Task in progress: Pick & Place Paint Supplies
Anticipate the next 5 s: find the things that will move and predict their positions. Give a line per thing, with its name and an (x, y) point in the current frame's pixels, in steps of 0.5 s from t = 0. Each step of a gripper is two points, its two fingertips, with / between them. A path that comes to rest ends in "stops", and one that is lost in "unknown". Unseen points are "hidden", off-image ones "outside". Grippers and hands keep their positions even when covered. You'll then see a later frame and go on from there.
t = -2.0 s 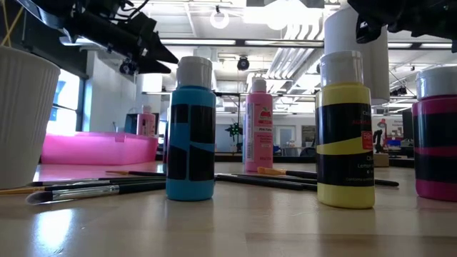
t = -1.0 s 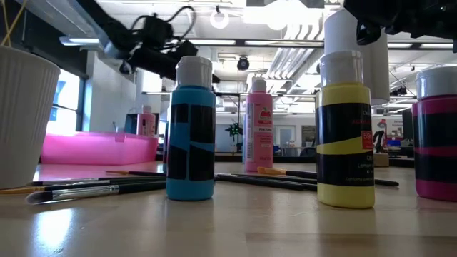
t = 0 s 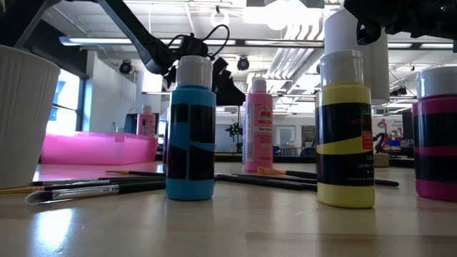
teal paint bottle: (252, 133) (252, 133) (252, 133) (252, 133) (252, 133) (252, 133) (252, 133) hidden (247, 123) hidden hidden
robot's left gripper: (243, 103)/(249, 100) (250, 112)/(257, 109) (250, 113)/(257, 110) (252, 112)/(255, 111) (252, 113)/(256, 110) (252, 113)/(255, 111) (252, 113)/(255, 111) (254, 112)/(257, 109) (248, 100)/(251, 98) (237, 86)/(239, 83) (209, 59)/(211, 55)

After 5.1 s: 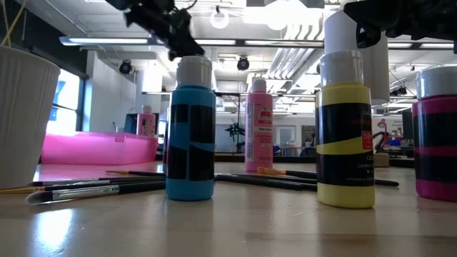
teal paint bottle: hidden hidden hidden (116, 101) (116, 109) (119, 126) (127, 127) (132, 129) (136, 131) stops
robot's left gripper: (201, 57)/(202, 53) (172, 49)/(174, 46) (144, 67)/(147, 65) (120, 81)/(126, 81) (119, 85)/(126, 86) (123, 102)/(130, 102) (129, 103)/(136, 103) (135, 102)/(142, 100) (138, 109)/(144, 108) stops

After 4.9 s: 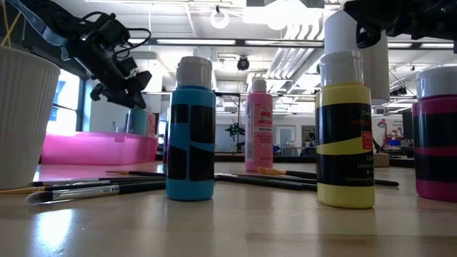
robot's left gripper: (138, 109)/(145, 108) (135, 108)/(148, 105) (133, 87)/(145, 81) (133, 87)/(139, 82) (135, 87)/(137, 85) (118, 83)/(118, 83) (121, 110)/(121, 110) (124, 121)/(124, 121) (130, 129)/(130, 129) stops

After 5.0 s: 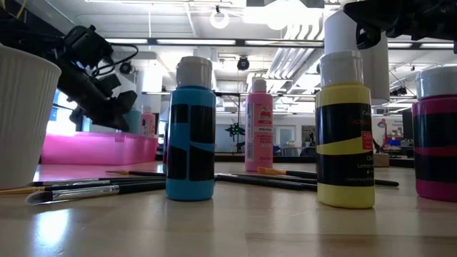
robot's left gripper: (128, 130)/(128, 130) (129, 131)/(129, 131) (135, 129)/(135, 129) (131, 133)/(131, 133) (131, 130)/(131, 130) (129, 138)/(129, 138) (131, 130)/(131, 130) (142, 127)/(142, 127) (147, 124)/(147, 124) (158, 81)/(158, 81) (162, 65)/(162, 65)

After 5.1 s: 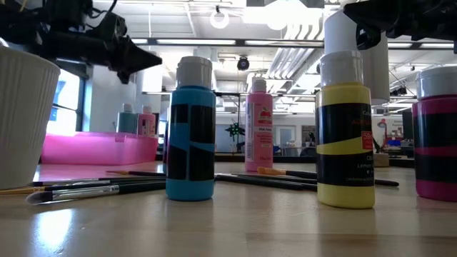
robot's left gripper: (163, 60)/(163, 60) (165, 58)/(165, 58) (165, 57)/(165, 57) (165, 57)/(165, 57) (165, 57)/(165, 57) (173, 48)/(173, 48) (203, 54)/(203, 54) (211, 52)/(211, 52) (205, 63)/(205, 63) (210, 60)/(210, 60) (216, 73)/(214, 68)

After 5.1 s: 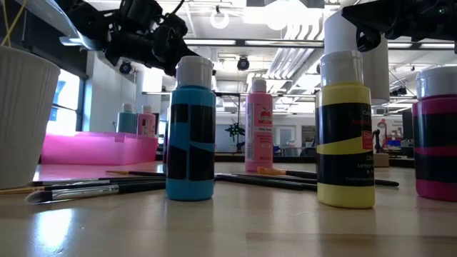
robot's left gripper: (217, 73)/(215, 66) (217, 73)/(213, 63) (217, 76)/(215, 65) (234, 82)/(231, 71) (256, 89)/(253, 76) (265, 86)/(261, 73) (265, 88)/(263, 75) (266, 88)/(264, 76) (267, 89)/(266, 78) (268, 89)/(267, 77) (270, 89)/(270, 78)

